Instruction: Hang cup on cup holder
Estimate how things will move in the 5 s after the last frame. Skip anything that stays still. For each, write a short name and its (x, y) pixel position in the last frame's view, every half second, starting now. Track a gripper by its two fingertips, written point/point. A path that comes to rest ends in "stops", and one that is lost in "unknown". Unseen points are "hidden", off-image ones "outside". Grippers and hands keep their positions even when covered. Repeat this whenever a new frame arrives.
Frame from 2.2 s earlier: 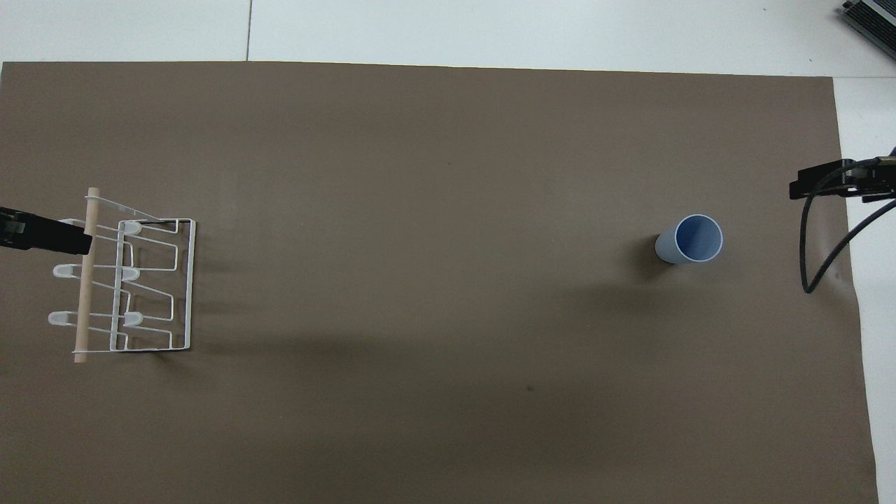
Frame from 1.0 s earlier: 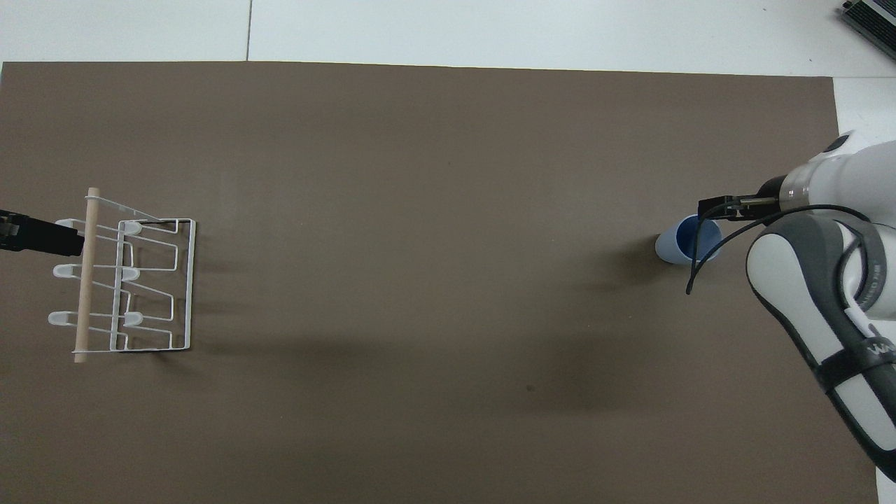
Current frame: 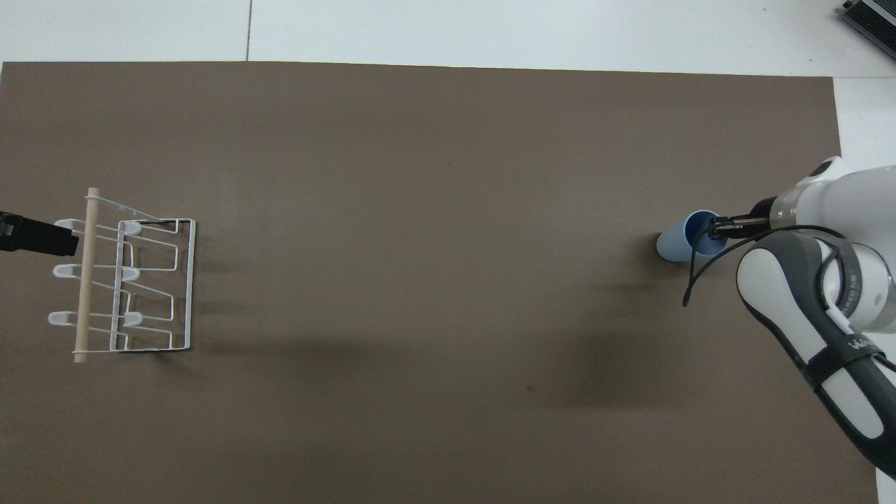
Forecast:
blue plastic cup: (692, 237) (711, 220) (707, 207) (628, 170) (472, 120) (381, 114) (330, 129) (333, 158) (334, 159) (337, 162) (317, 155)
robot's left gripper: (66, 244)/outside (64, 244)/outside (67, 245)/outside (77, 250)/outside (138, 256)/(79, 215) (184, 262)/(152, 193) (219, 232)/(196, 151) (280, 220)/(260, 141) (326, 211)/(307, 138) (345, 199)/(330, 138) (338, 197)/(324, 137)
robot's right gripper: (728, 231)/(710, 231) (745, 214)/(743, 214) (747, 202)/(745, 202) (682, 165)/(680, 164) (512, 143)/(510, 141) (411, 122)/(409, 119) (378, 152)/(376, 150) (380, 171)/(378, 170) stops

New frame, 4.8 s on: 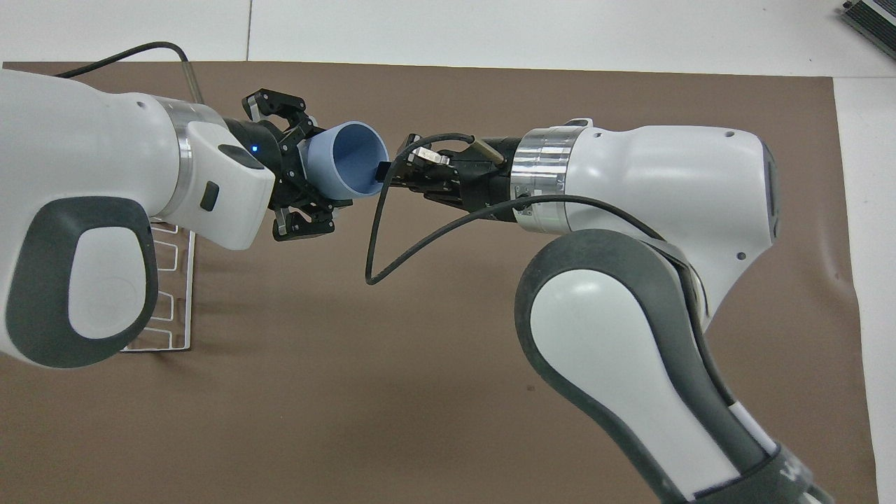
blue plastic cup: (337, 161) (277, 144) (178, 146) (98, 151) hidden (32, 199) (78, 216) (139, 230) (162, 238) stops
robot's left gripper: (344, 199)/(330, 138) (279, 183)/(263, 124) (175, 179)/(160, 120) (74, 178)/(67, 116) (29, 198)/(34, 140) (35, 223)/(44, 170) (56, 237)/(64, 185) (49, 243)/(56, 180) (56, 256)/(26, 192) (50, 274)/outside (72, 279)/outside
robot's right gripper: (382, 174)/(380, 173) (405, 171)/(381, 154) (465, 132)/(462, 131) (583, 131)/(583, 131) (656, 164)/(656, 164) (698, 196)/(696, 196) (727, 206)/(676, 210) (734, 211)/(671, 215) (762, 203)/(693, 208) stops

